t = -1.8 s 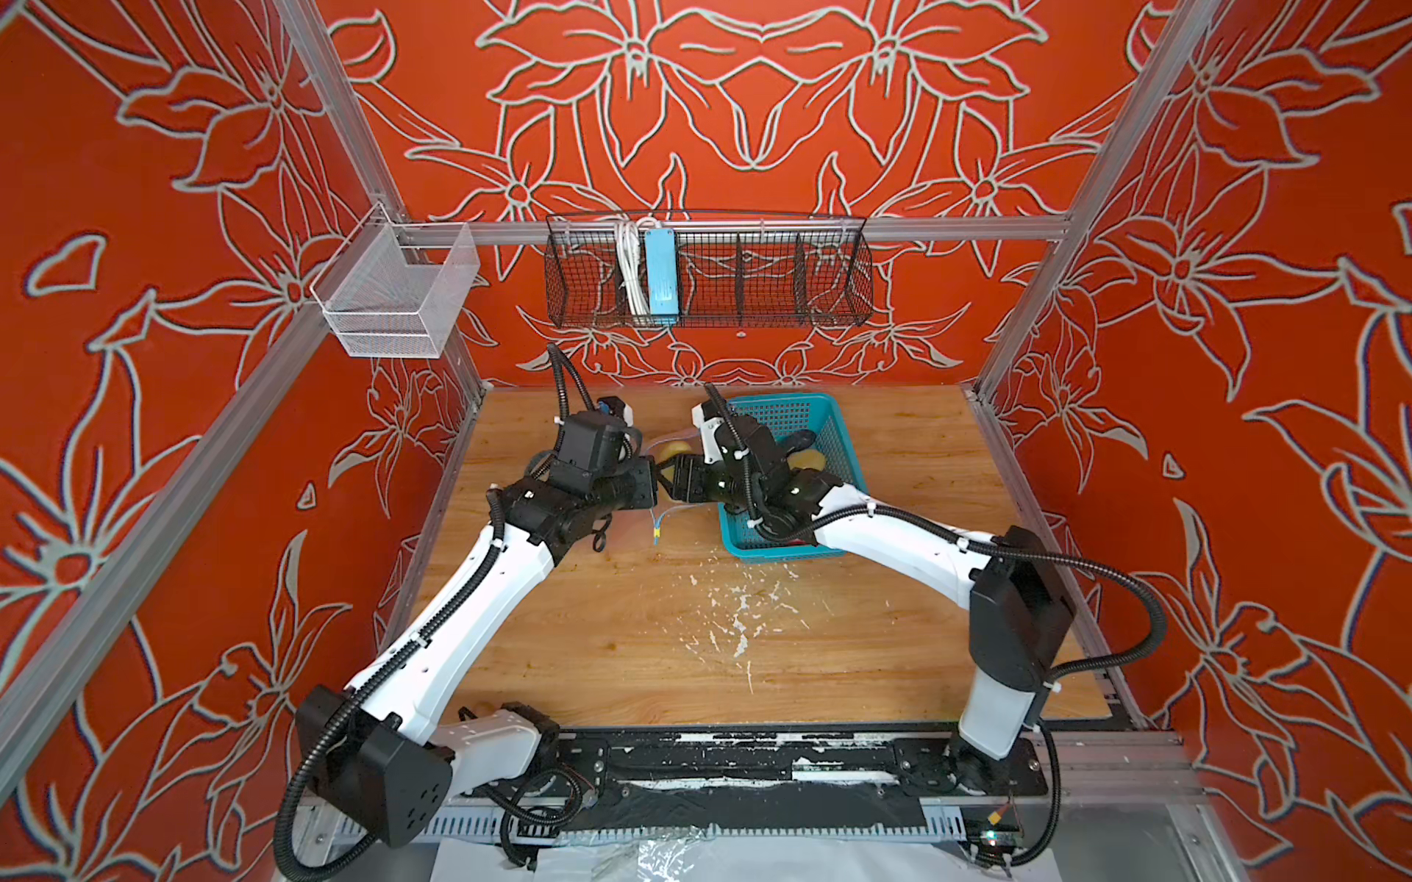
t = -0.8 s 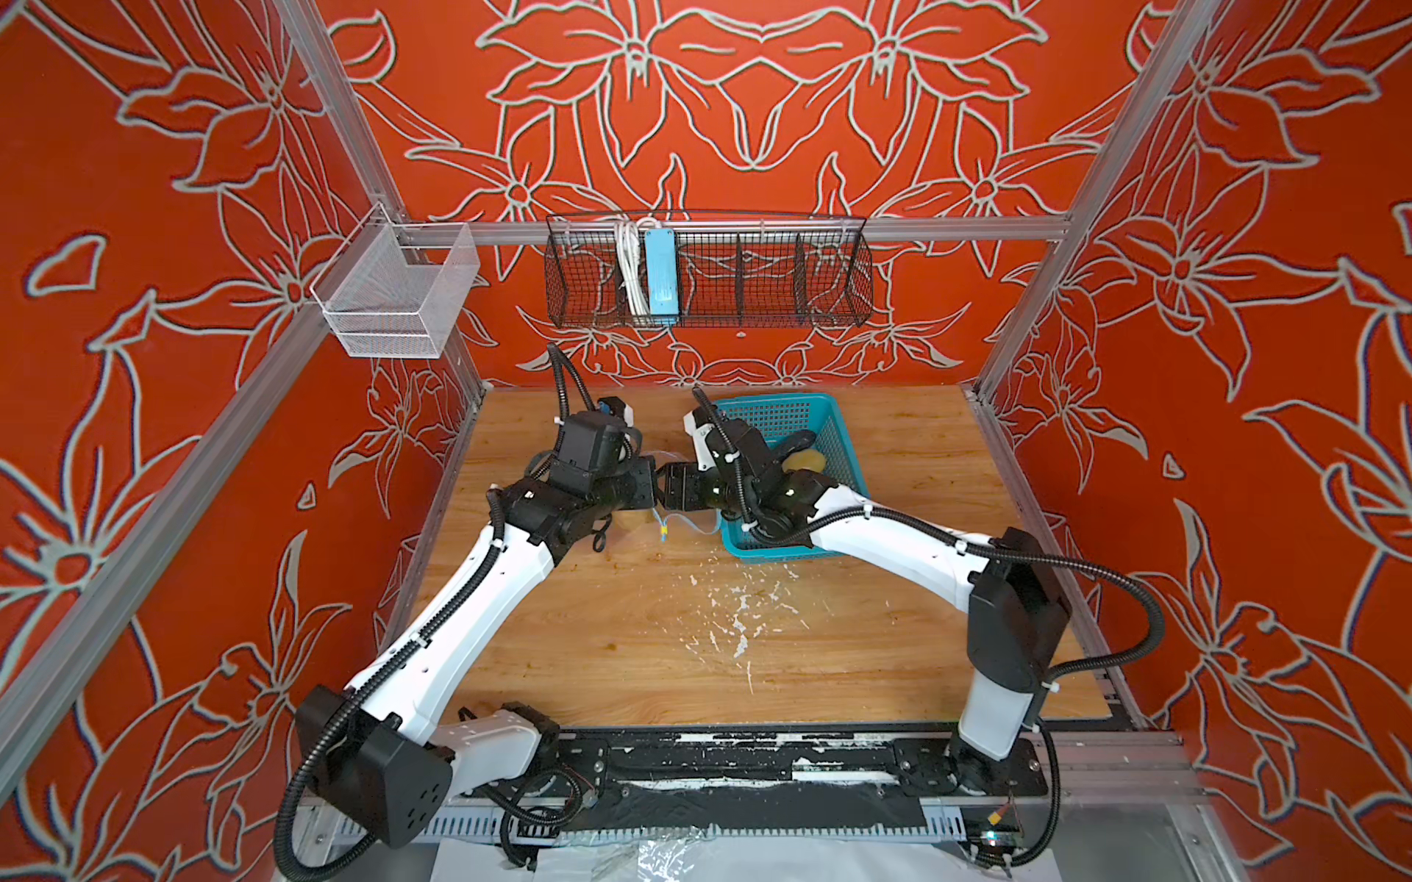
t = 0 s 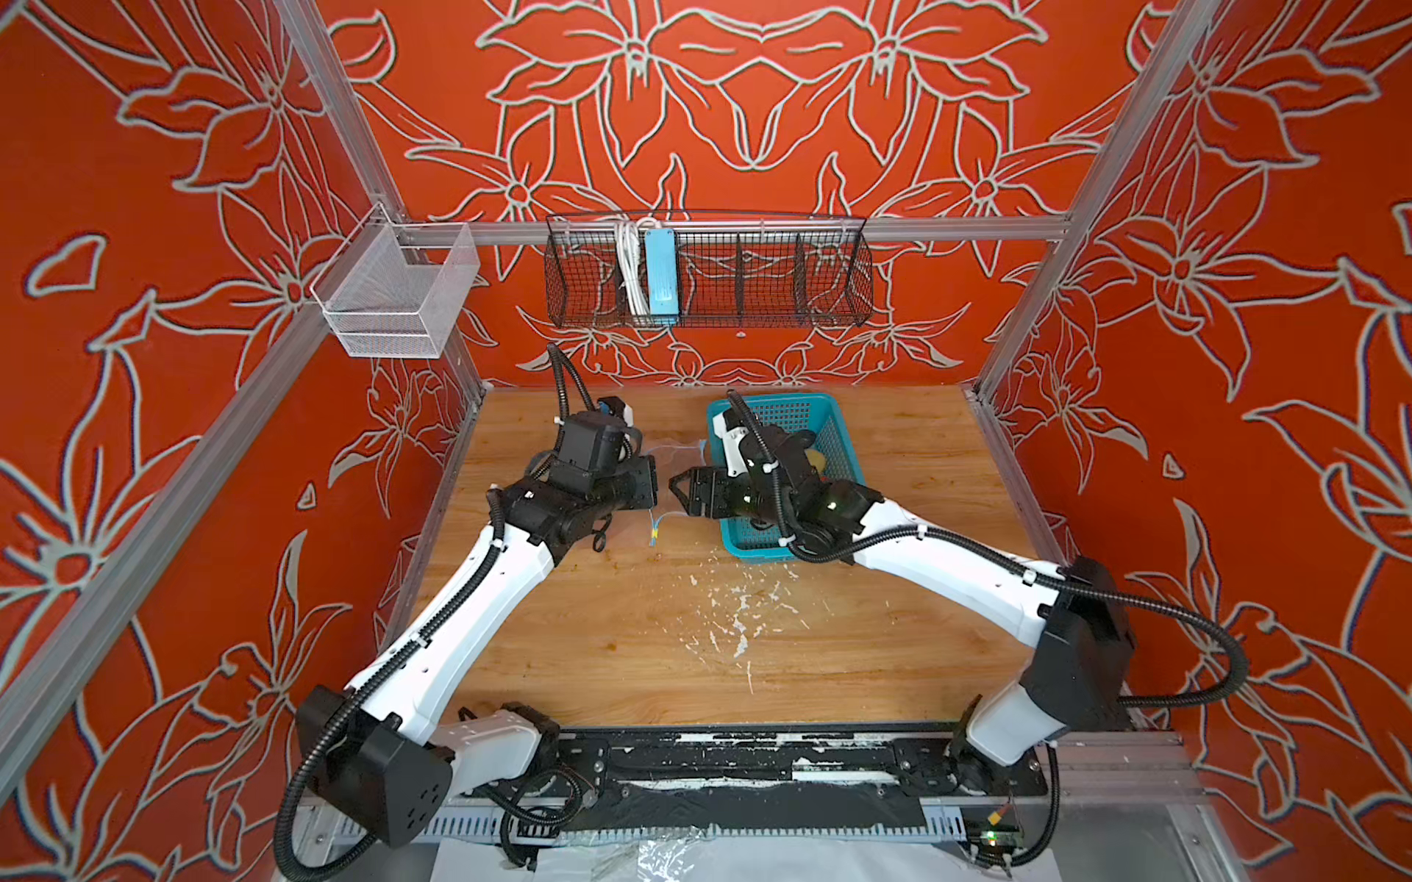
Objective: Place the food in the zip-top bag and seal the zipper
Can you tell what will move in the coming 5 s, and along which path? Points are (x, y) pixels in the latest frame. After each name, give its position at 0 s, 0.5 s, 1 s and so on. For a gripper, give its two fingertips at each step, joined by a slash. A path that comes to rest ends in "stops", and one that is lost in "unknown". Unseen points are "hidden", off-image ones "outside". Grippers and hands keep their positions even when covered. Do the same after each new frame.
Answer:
right gripper: (673, 494)/(668, 478) (700, 503)/(697, 486) (728, 512)/(726, 493) (760, 514)/(760, 494) (769, 514)/(774, 494) (763, 518)/(773, 499) (763, 522)/(778, 505) (768, 529)/(788, 513) (774, 535)/(798, 522) stops

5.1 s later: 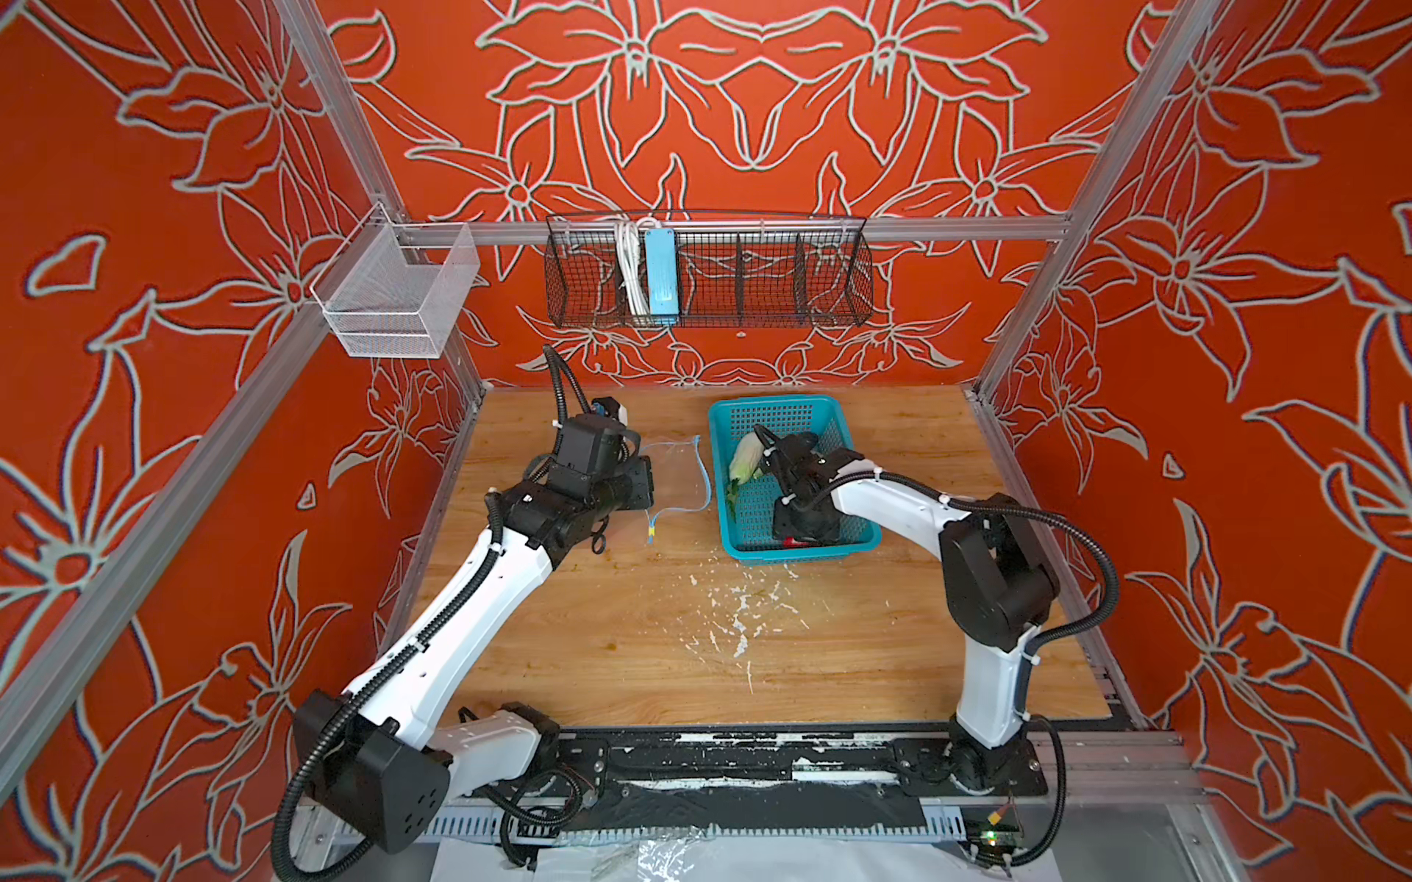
red round fruit: (794, 534) (794, 534) (794, 534) (793, 534) (792, 532) (791, 527) (786, 519) (778, 511) (772, 505) (762, 497) (733, 485)
right gripper: (779, 540)/(808, 529) (779, 538)/(806, 529) (779, 538)/(805, 529) (779, 536)/(805, 529) (779, 533)/(804, 526) (778, 526)/(800, 519) (774, 517)/(793, 509) (770, 508)/(783, 498) (765, 502)/(775, 490) (755, 495)/(763, 481) (728, 488)/(729, 470)

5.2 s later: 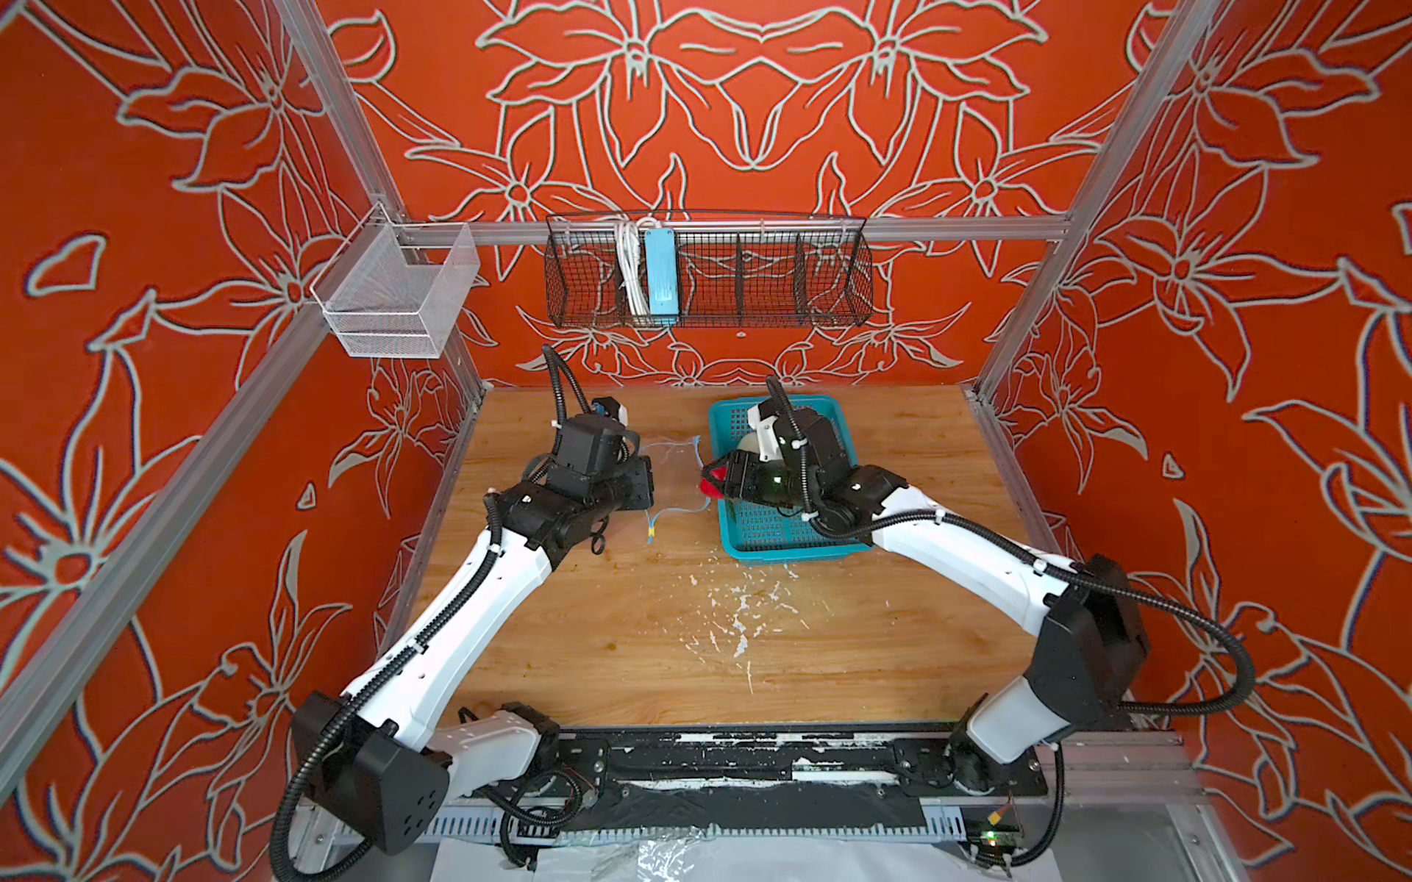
red round fruit: (717, 478) (687, 474) (668, 474) (650, 489) (630, 508) stops
right gripper: (713, 485)/(710, 465) (680, 480)/(680, 461) (661, 480)/(661, 462) (664, 485)/(662, 465) (669, 490)/(665, 468) (689, 496)/(686, 474) (720, 502)/(717, 480) (741, 507)/(741, 485) (756, 503)/(759, 482) (765, 493)/(777, 474) (776, 488)/(798, 474)

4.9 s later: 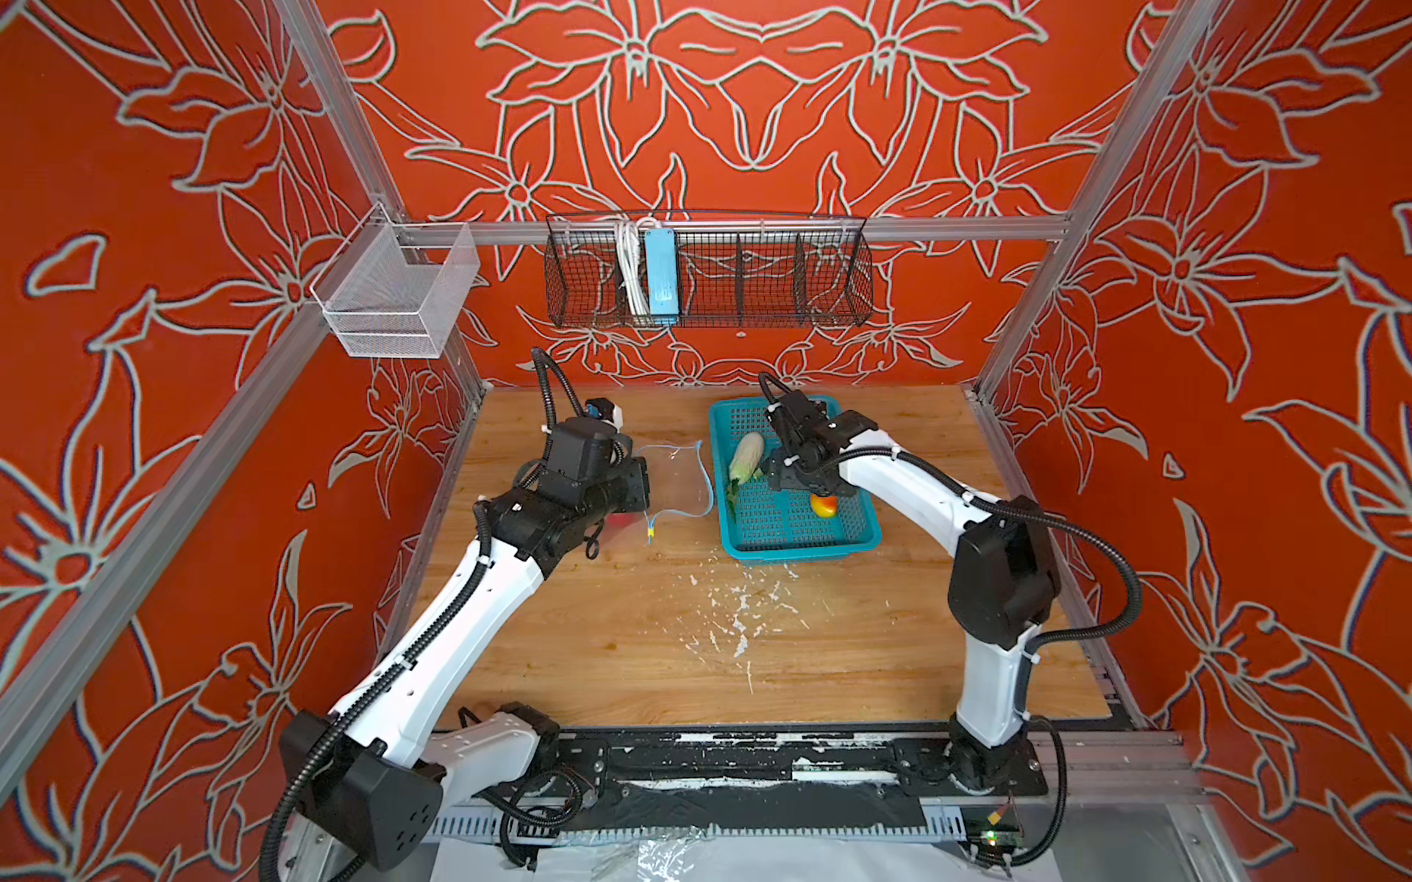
yellow and red mango: (823, 503) (823, 503) (822, 502) (818, 501) (815, 501) (812, 495) (808, 490) (801, 483) (787, 477) (761, 471) (735, 465)
right gripper: (774, 487)/(794, 472) (784, 495)/(823, 487) (791, 499)/(834, 494) (795, 501)/(833, 496) (796, 503)/(828, 498) (797, 497)/(824, 493) (793, 493)/(818, 485) (788, 488)/(808, 476) (775, 482)/(790, 469) (751, 481)/(759, 464) (727, 479)/(728, 460)

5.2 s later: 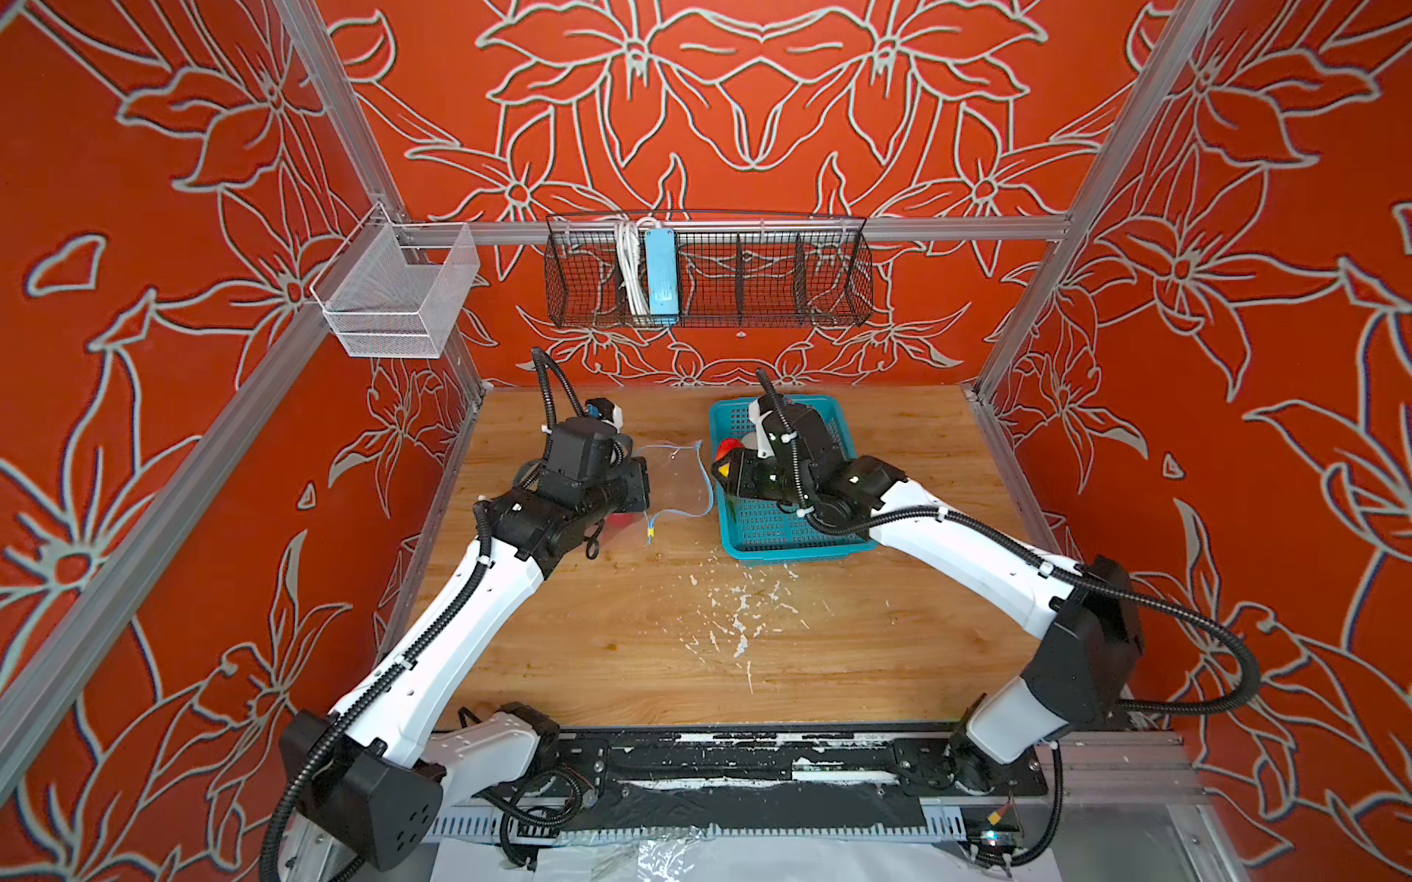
yellow and red mango: (726, 463) (691, 465) (662, 467) hidden (642, 492) stops
right gripper: (719, 478)/(717, 459) (682, 481)/(680, 463) (655, 485)/(655, 467) (647, 494)/(647, 471) (649, 496)/(648, 472) (659, 495)/(655, 473) (688, 490)/(685, 470) (720, 485)/(718, 465) (743, 485)/(743, 464) (758, 481)/(764, 459) (764, 470)/(782, 453)

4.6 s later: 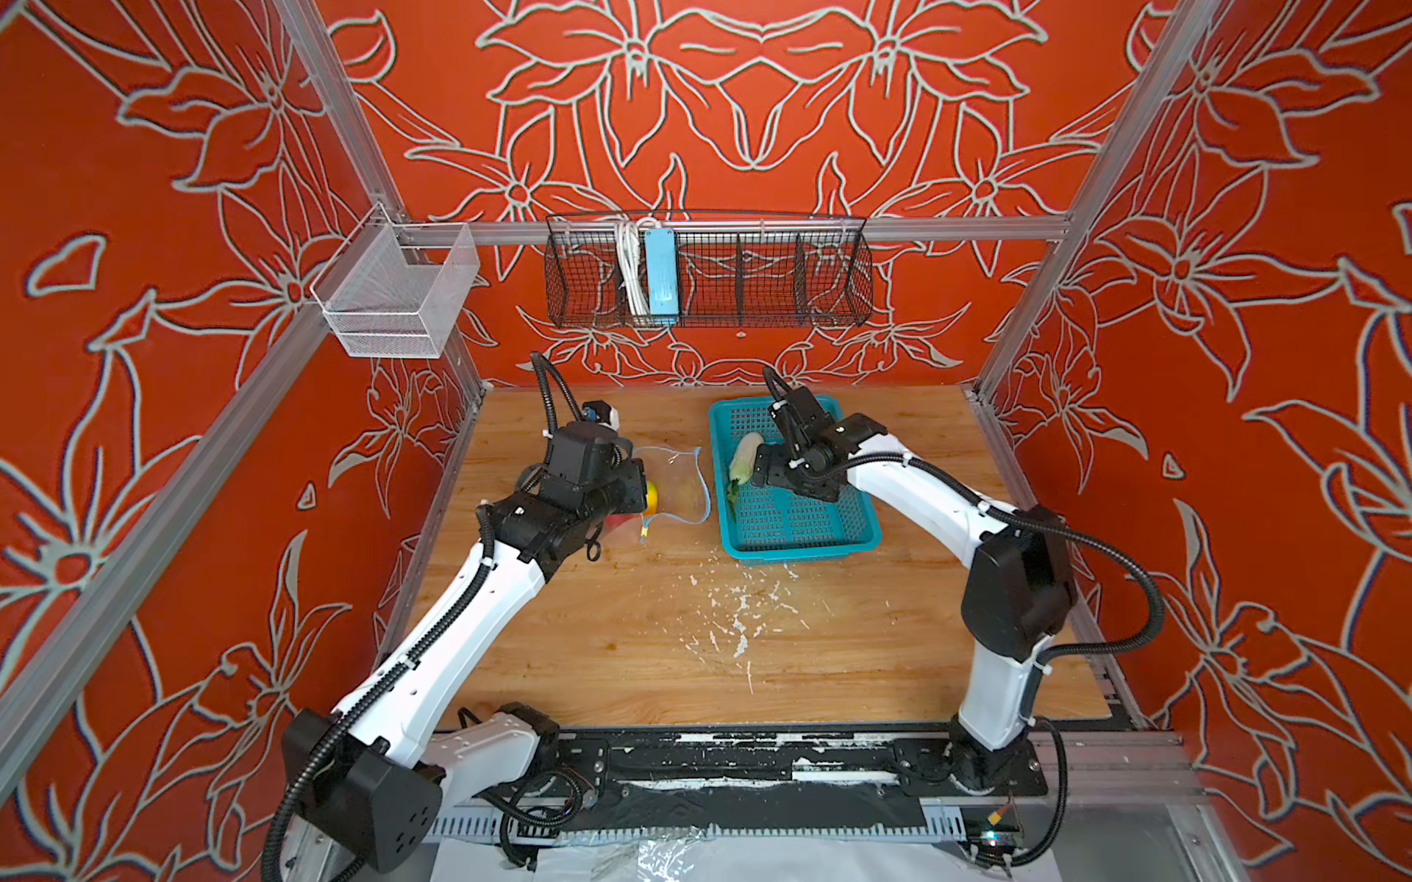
right gripper: (759, 478)/(768, 456) (766, 467)/(785, 452) (769, 467)/(795, 455) (772, 467)/(804, 459) (776, 467)/(810, 461) (779, 468)/(812, 461) (782, 470)/(814, 461) (785, 468)/(814, 460) (784, 466)/(814, 460) (783, 465)/(816, 462) (786, 470)/(822, 470)

